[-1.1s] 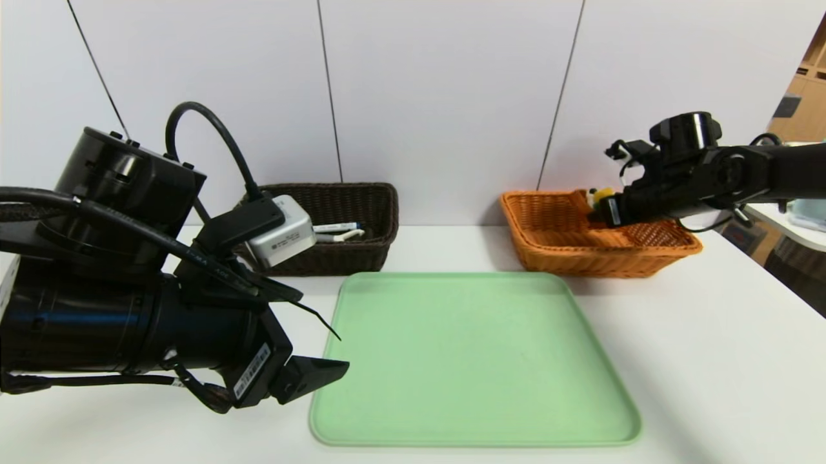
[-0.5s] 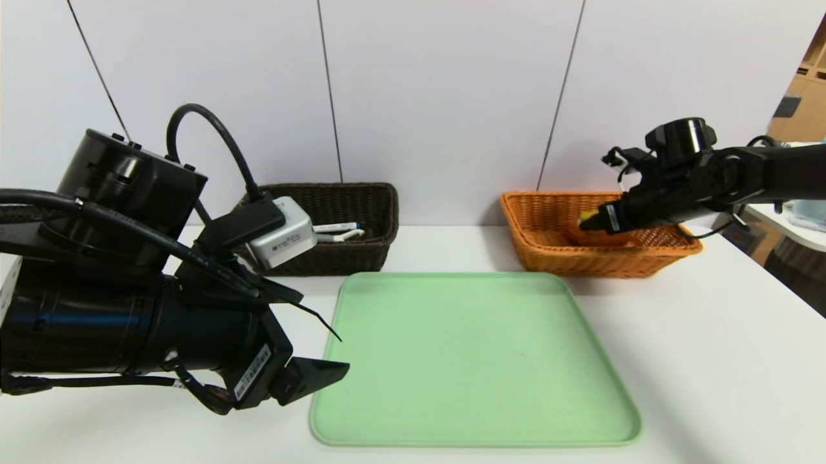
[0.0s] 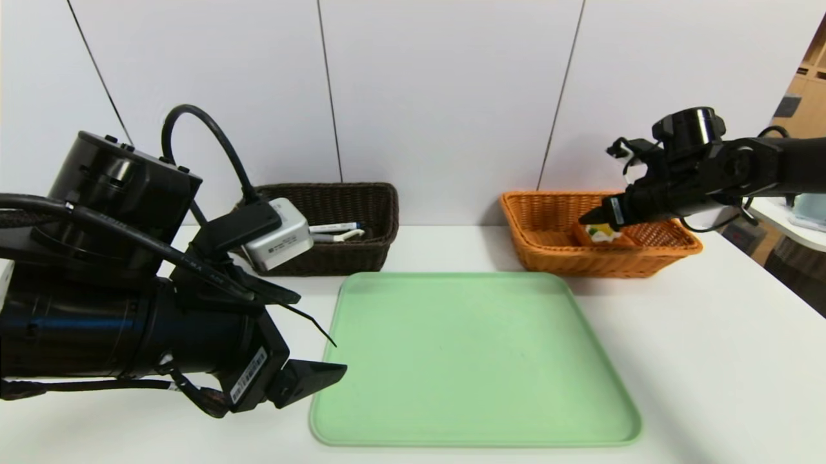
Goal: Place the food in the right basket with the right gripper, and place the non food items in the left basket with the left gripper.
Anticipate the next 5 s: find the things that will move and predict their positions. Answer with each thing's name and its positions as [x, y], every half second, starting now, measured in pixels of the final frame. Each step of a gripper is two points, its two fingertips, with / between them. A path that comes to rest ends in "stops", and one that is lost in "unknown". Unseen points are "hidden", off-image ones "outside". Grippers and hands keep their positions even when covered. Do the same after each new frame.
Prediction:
robot's left gripper: [293, 300]/[341, 365] [260, 258]/[320, 314] [166, 254]/[250, 297] [70, 297]/[170, 334] outside/[97, 397] outside/[66, 444] outside outside outside outside [0, 450]/outside
robot's right gripper: [586, 216]/[630, 206] [601, 198]/[654, 188] [646, 232]/[711, 221] [757, 319]/outside outside outside outside stops

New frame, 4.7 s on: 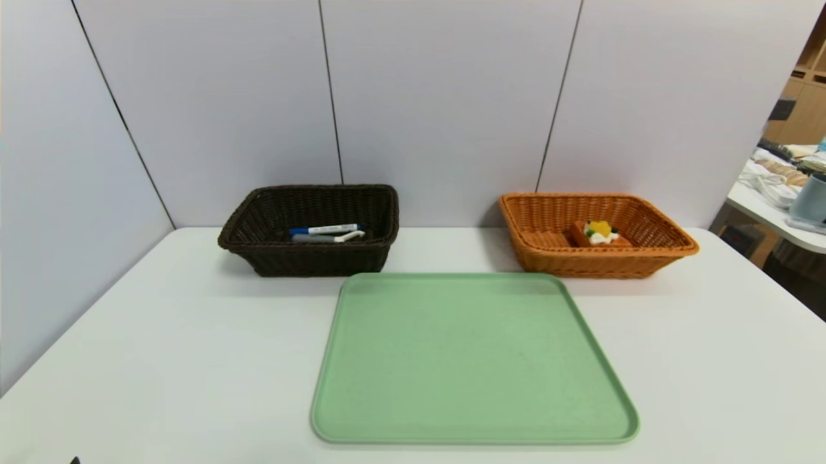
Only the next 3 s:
robot's left gripper: outside [13, 453]/outside outside outside outside stops

